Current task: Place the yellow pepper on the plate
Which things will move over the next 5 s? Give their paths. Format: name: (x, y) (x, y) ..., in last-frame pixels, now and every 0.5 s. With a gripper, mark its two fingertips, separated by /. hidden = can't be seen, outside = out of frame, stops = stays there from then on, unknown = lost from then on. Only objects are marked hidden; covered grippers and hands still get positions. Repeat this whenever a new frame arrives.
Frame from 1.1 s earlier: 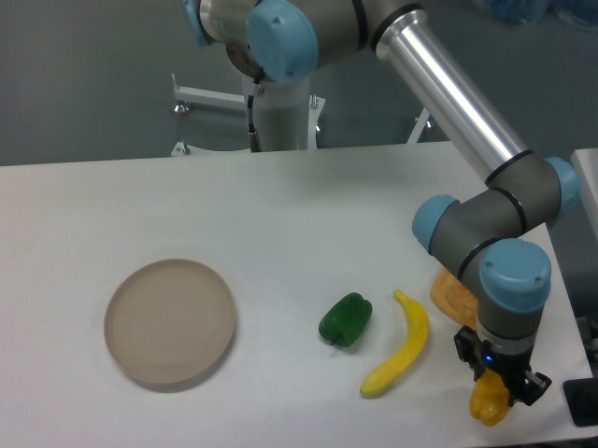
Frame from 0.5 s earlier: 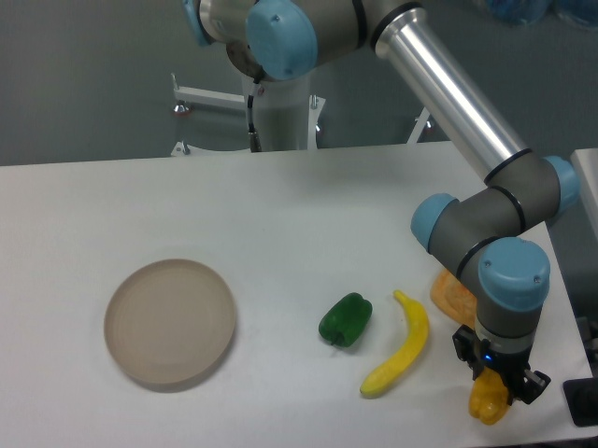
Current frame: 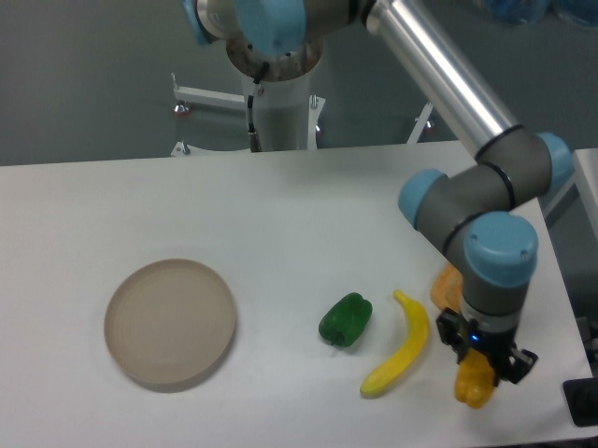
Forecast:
yellow pepper: (476, 380) (387, 322) (292, 296) (206, 298) (183, 310) (178, 314) stops
gripper: (506, 387)/(474, 366) (404, 301)/(370, 289) (308, 290)/(273, 283) (218, 289)/(185, 284) (200, 305)/(169, 300) (195, 308)/(165, 303) (188, 309)/(159, 303) (199, 308)/(150, 299) (250, 306)/(196, 301) (378, 294)/(322, 284) (410, 284)/(354, 271)

